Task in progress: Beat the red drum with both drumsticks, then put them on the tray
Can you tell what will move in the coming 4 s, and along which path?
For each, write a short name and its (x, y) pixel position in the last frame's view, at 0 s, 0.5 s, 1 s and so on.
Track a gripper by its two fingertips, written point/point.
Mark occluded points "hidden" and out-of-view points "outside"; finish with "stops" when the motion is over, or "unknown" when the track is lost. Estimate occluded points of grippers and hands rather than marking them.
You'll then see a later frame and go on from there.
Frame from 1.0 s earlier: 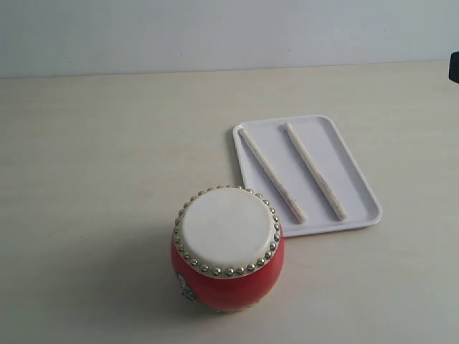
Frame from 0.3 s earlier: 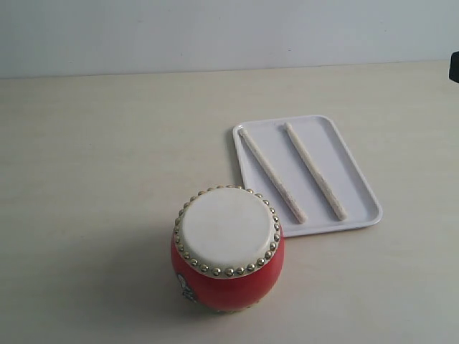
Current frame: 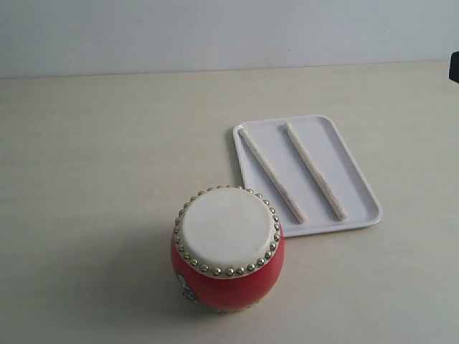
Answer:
robot's right gripper: (452, 65)/(453, 65) (452, 66)/(453, 66) (452, 67)/(453, 67) outside outside outside outside stops

